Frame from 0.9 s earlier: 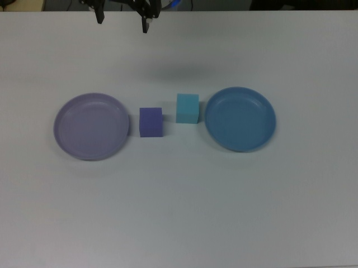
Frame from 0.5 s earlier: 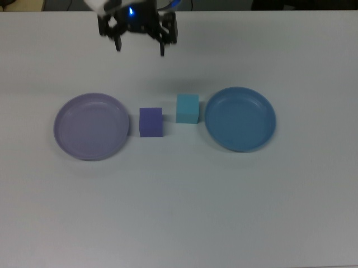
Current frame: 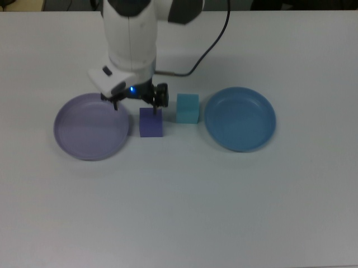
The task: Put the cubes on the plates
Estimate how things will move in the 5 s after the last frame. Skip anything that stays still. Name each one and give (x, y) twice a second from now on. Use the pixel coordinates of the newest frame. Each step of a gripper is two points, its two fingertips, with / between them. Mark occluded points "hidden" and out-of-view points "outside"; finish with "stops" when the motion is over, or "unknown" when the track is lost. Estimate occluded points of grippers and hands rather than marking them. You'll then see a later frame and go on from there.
purple cube: (151, 122) (152, 122) (154, 120) (152, 117) (140, 113) (86, 109) (86, 122) stops
light blue cube: (187, 109) (187, 109) (187, 109) (187, 109) (187, 109) (187, 109) (187, 109) (187, 109) (187, 109) (189, 109) (192, 99)
gripper: (118, 108)/(153, 112) (122, 121)/(155, 124) (135, 121)/(168, 122) (141, 123)/(163, 122) (136, 118)/(158, 117) (75, 114)/(97, 116) (83, 118)/(117, 121) (137, 117)/(172, 115) (173, 112)/(205, 108) (177, 109)/(203, 106) (182, 97)/(203, 94)

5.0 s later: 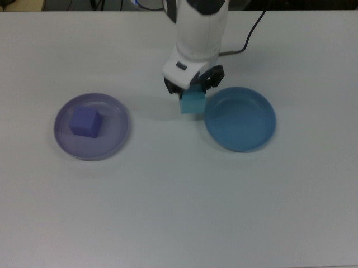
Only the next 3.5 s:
light blue cube: (192, 99) (233, 101) (225, 119) (227, 113) (228, 110) stops
gripper: (182, 97)/(203, 94) (222, 97)/(241, 94) (216, 104)/(248, 98) (165, 65)/(204, 64) (123, 33)/(164, 36) (124, 35)/(164, 38) (122, 35)/(163, 38) (116, 33)/(156, 37)

